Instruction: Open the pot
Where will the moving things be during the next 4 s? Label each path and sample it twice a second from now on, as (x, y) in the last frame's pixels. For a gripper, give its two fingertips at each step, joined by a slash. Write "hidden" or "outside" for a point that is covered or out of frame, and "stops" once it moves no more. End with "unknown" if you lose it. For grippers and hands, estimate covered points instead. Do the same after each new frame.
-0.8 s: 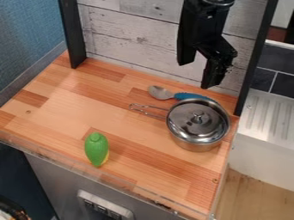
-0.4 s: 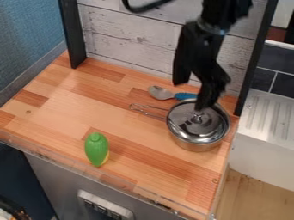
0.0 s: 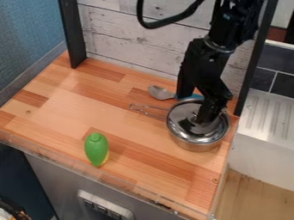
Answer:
steel pot lid: (197, 121) (196, 122) (196, 121) (197, 119) (184, 113) (150, 101) (117, 90) (90, 82) (93, 85)
black robot gripper: (183, 97)/(202, 124) (187, 106)/(201, 127) (190, 111)/(200, 128) (192, 113)/(200, 126) (180, 109)/(186, 120) (146, 98)/(153, 107) (112, 87)/(120, 94) (84, 78)/(95, 84) (80, 76)/(99, 82)

